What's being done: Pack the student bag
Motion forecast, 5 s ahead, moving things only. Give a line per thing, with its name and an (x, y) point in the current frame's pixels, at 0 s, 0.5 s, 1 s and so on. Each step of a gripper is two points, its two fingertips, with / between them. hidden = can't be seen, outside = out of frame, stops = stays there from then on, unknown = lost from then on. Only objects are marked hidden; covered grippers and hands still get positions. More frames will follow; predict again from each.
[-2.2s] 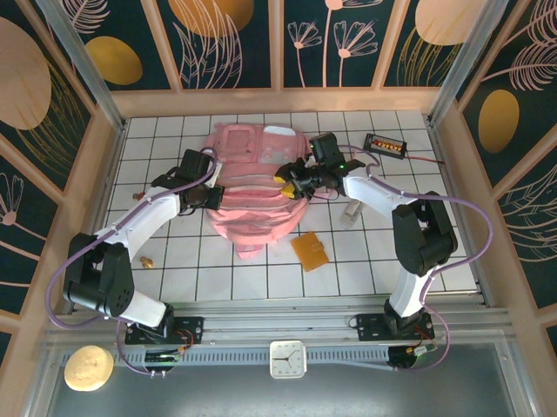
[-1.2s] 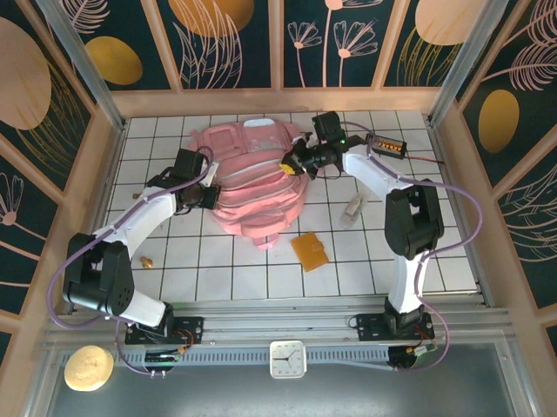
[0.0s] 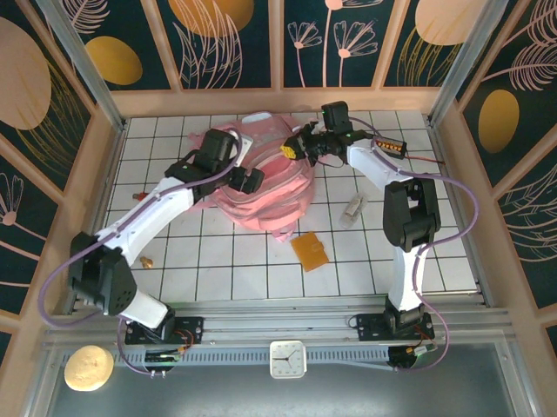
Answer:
pink backpack: (258, 173) (258, 173) (258, 173) (258, 173) (260, 174) (261, 175) (260, 177) (261, 178) (265, 179) (269, 181) (272, 182)
orange notebook: (310, 251) (310, 251) (310, 251) (310, 251) (310, 251) (310, 251) (311, 253) (309, 249) (307, 223) (305, 197) (295, 177)
robot's left gripper: (227, 161)/(256, 175) (241, 158)/(256, 166) (253, 164)/(254, 165) (257, 166)/(258, 166) (261, 174)/(262, 175) (263, 176)/(264, 177) (262, 178)/(263, 178) (261, 179)/(262, 179) (261, 178)/(262, 179) (266, 170)/(267, 171) (270, 168)/(271, 168)
robot's right gripper: (281, 150)/(281, 151) (280, 147)/(280, 148) (280, 137)/(290, 155) (319, 188)/(344, 199) (308, 228)/(334, 231) (303, 238)/(326, 238) (304, 248)/(324, 245) (311, 247)/(312, 246) (320, 235)/(320, 235) (324, 203)/(325, 204) (307, 168)/(308, 168)

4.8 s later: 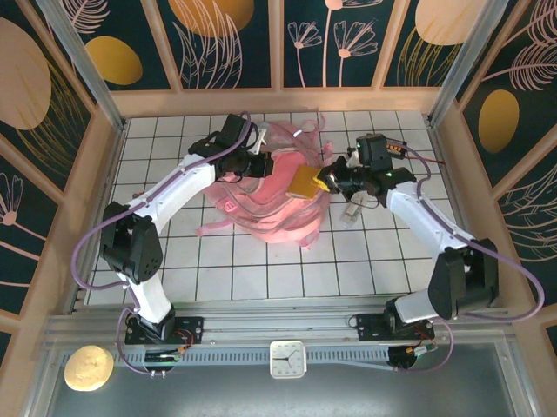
orange notebook: (304, 182) (283, 169) (275, 168) stops
small clear plastic case: (352, 210) (352, 210) (352, 210) (352, 210) (352, 210) (352, 210) (352, 209) (352, 209) (354, 205) (355, 200) (343, 180)
robot's right gripper: (316, 180)/(316, 181) (292, 169)/(292, 169) (277, 162)/(280, 166) (278, 160)/(284, 169) (335, 145)/(356, 168) (362, 195)/(382, 210) (347, 189)/(367, 200) (352, 193)/(366, 201) (349, 194)/(360, 200) (356, 184)/(366, 191) (354, 160)/(363, 169)

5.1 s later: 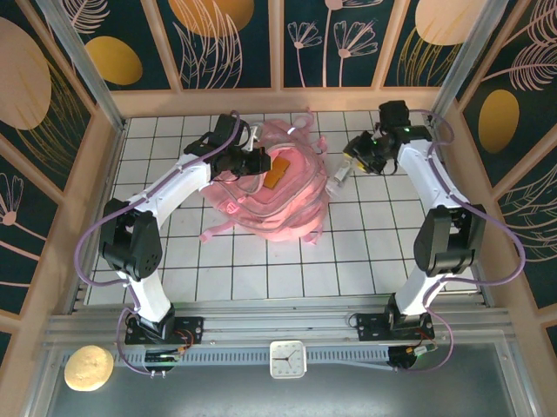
orange notebook: (275, 172) (275, 172) (271, 171) (266, 170) (263, 169) hidden hidden hidden hidden hidden hidden
small clear plastic case: (339, 175) (293, 162) (286, 167) (278, 172) (272, 175) (272, 175) (272, 176) (272, 176) hidden hidden hidden
robot's left gripper: (268, 165)/(268, 165) (269, 164)/(269, 164) (264, 162)/(265, 162) (264, 164)/(265, 164) (263, 166)/(264, 165) (264, 167)/(265, 166) (266, 169)/(267, 169) (246, 171)/(271, 166) (227, 195)/(239, 184) (231, 186)/(242, 176) (232, 189)/(243, 179)
robot's right gripper: (347, 155)/(356, 164) (298, 141)/(307, 149) (286, 141)/(294, 150) (281, 138)/(291, 150) (285, 154)/(292, 162) (294, 164)/(306, 173) (297, 175)/(298, 175) (299, 173)/(300, 173) (300, 171)/(300, 172) (302, 169)/(302, 169) (303, 168)/(304, 168)

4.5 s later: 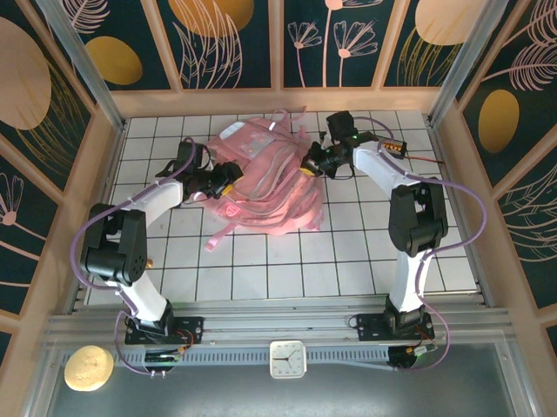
pink backpack: (265, 175) (267, 174) (269, 173) (272, 171) (274, 170) stops
robot's left gripper: (231, 186)/(242, 176) (233, 189)/(243, 179) (240, 186)/(246, 181) (247, 185)/(247, 184) (252, 175)/(252, 175) (255, 175)/(255, 175) (255, 175)/(255, 175) (255, 176)/(255, 175) (255, 178)/(255, 177) (254, 180)/(254, 179) (251, 182)/(251, 182)
robot's right gripper: (302, 169)/(302, 169) (303, 168)/(304, 168) (305, 168)/(306, 168) (308, 166)/(310, 167) (297, 157)/(323, 170) (266, 193)/(282, 198) (266, 196)/(275, 199) (268, 197)/(270, 198) (272, 201)/(273, 201) (292, 202)/(293, 202) (298, 196)/(299, 196)

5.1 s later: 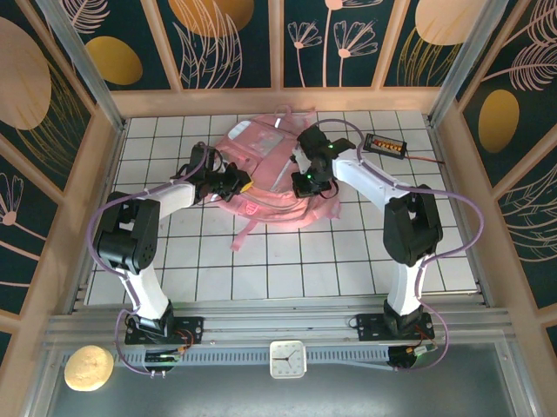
pink backpack: (276, 171) (273, 172) (271, 172) (266, 174) (256, 178) (253, 178) (251, 177) (250, 178) (250, 180) (256, 185) (254, 184)
robot's left gripper: (250, 182)/(250, 182) (246, 184)/(246, 184) (242, 185)/(243, 185) (237, 188)/(237, 188) (222, 193)/(231, 188) (248, 184)/(275, 195) (258, 185)/(277, 197) (259, 192)/(271, 201) (265, 196)/(266, 197) (267, 195)/(267, 195) (266, 192)/(266, 192)
robot's right gripper: (299, 195)/(300, 195) (302, 185)/(303, 185) (303, 179)/(304, 179) (313, 176)/(313, 176) (306, 159)/(321, 156) (311, 150)/(337, 155) (323, 142)/(347, 150) (324, 142)/(346, 150) (316, 153)/(335, 157) (276, 180)/(286, 183) (275, 184)/(285, 187)

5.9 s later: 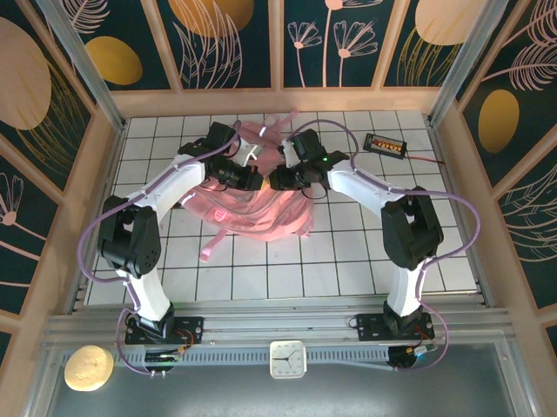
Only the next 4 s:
pink backpack: (252, 183) (252, 184) (252, 185) (250, 191) (246, 192) (247, 192) (249, 195) (248, 200) (247, 203)
robot's left gripper: (263, 186)/(263, 186) (262, 187)/(263, 187) (259, 189)/(259, 190) (251, 202)/(252, 202) (248, 198)/(249, 199) (240, 189)/(249, 210) (261, 185)/(272, 208) (272, 201)/(273, 202) (273, 203)/(273, 204)
robot's right gripper: (271, 185)/(276, 185) (280, 184)/(280, 184) (293, 175)/(294, 175) (300, 182)/(301, 181) (297, 177)/(297, 177) (304, 172)/(304, 172) (297, 188)/(297, 187) (294, 200)/(295, 199) (296, 190)/(297, 190)

